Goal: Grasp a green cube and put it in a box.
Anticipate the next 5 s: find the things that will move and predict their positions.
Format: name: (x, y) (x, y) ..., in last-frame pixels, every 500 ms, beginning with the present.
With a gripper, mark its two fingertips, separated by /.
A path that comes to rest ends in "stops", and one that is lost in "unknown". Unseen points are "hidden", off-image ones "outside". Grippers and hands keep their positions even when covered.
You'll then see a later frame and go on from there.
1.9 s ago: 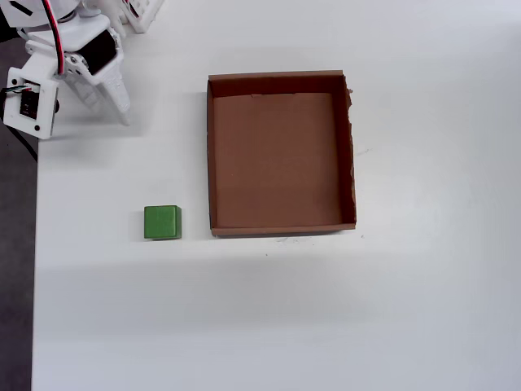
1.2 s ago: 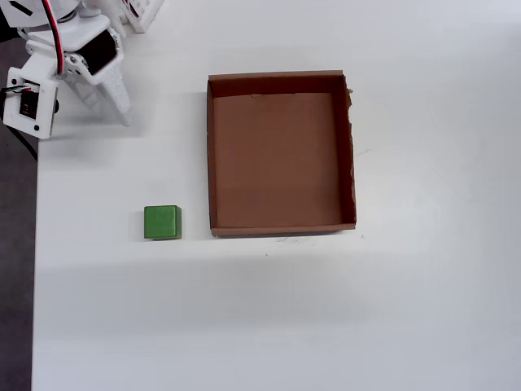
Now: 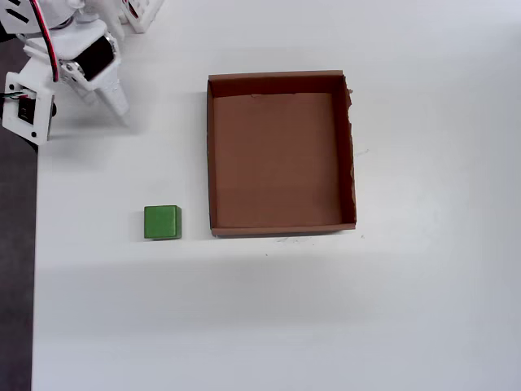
green cube: (163, 222) (163, 222) (163, 222) (163, 222) (163, 222) (163, 222) (162, 222) (160, 223) (184, 211) (226, 189) (261, 168)
white robot gripper: (127, 123)/(94, 108) (121, 181)/(83, 165) (146, 194)/(102, 183) (170, 207)/(121, 202) (191, 218)/(138, 217) (190, 218)/(138, 219) (185, 219)/(143, 220) (182, 220)/(142, 221) (205, 207)/(165, 210) (246, 184)/(207, 191) (280, 162)/(242, 171)

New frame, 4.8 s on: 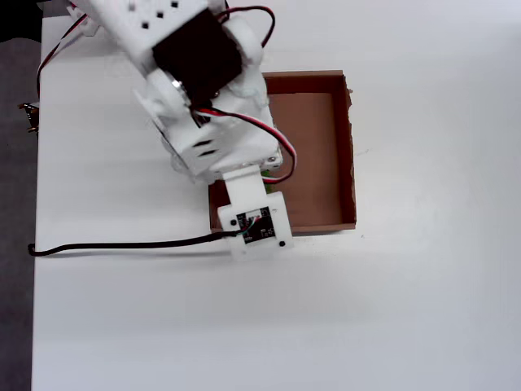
green cube: (251, 177) (276, 155) (282, 147) (278, 149) stops
white robot gripper: (270, 171)/(231, 180) (294, 150)/(258, 158) (299, 142)/(265, 151) (295, 144)/(261, 153) (295, 145)/(258, 154) (249, 143)/(207, 147) (173, 139)/(124, 133) (139, 120)/(102, 106) (127, 124)/(96, 110) stops

